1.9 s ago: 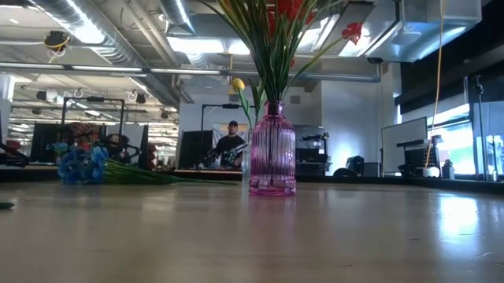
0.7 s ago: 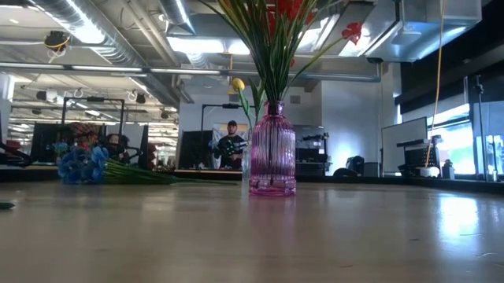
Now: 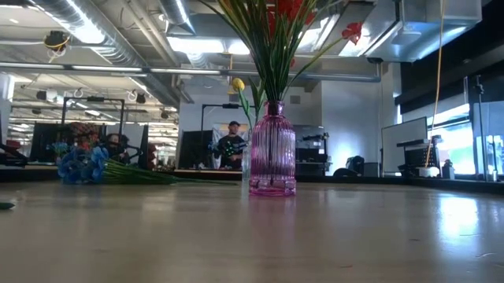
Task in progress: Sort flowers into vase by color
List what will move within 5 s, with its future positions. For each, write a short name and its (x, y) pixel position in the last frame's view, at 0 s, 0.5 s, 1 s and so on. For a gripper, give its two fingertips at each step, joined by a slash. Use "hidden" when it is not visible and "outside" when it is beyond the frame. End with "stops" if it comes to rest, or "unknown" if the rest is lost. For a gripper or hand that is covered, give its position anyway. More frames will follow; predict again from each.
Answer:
robot's left gripper: outside outside outside outside outside outside outside outside outside outside (143, 71)/(152, 61)

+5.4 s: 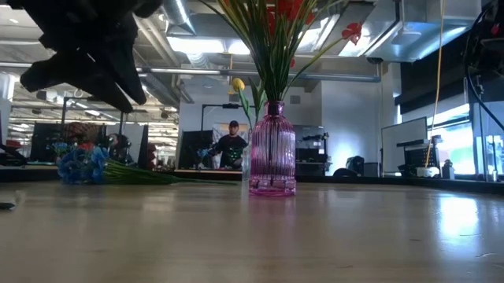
blue flower bunch: (118, 170) (118, 170) (118, 170) (118, 170) (118, 170) (114, 170) (115, 170) (118, 169) (123, 169) (131, 154) (148, 100)
robot's left gripper: (130, 109)/(140, 102) (137, 119)/(149, 114) (141, 129)/(159, 123) (135, 148)/(153, 142) (133, 177)/(150, 172) (101, 172)/(117, 175) (137, 149)/(151, 144) (114, 175)/(127, 170) (127, 175)/(136, 168) (122, 180)/(128, 177) (163, 92)/(163, 92)
robot's right gripper: outside outside outside outside/(495, 1) outside outside outside outside outside outside outside

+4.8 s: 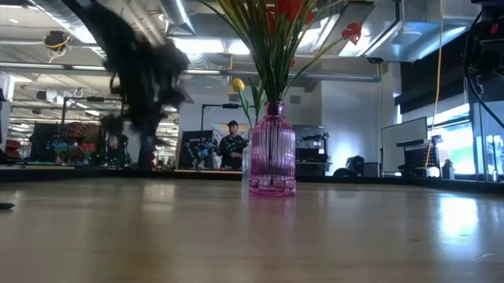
blue flower bunch: (143, 130) (156, 54) (164, 8) hidden hidden hidden hidden hidden hidden hidden hidden
robot's left gripper: (149, 141)/(150, 141) (178, 18)/(178, 18) outside outside outside outside outside outside outside outside outside

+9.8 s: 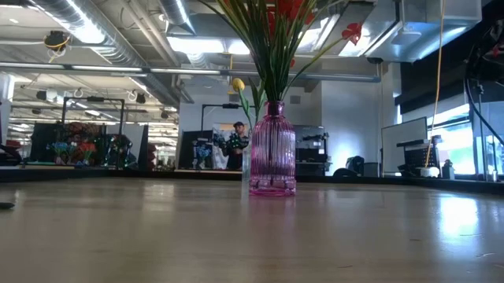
pink ribbed glass vase: (272, 153) (272, 153) (272, 153) (272, 153) (271, 151) (271, 150) (280, 151) (295, 153) stops
red flower bunch: (276, 49) (276, 49) (276, 49) (276, 49) (265, 49) (254, 49) (264, 50) (290, 51) stops
robot's left gripper: outside outside outside outside outside outside (208, 44)/(218, 26) outside outside outside outside

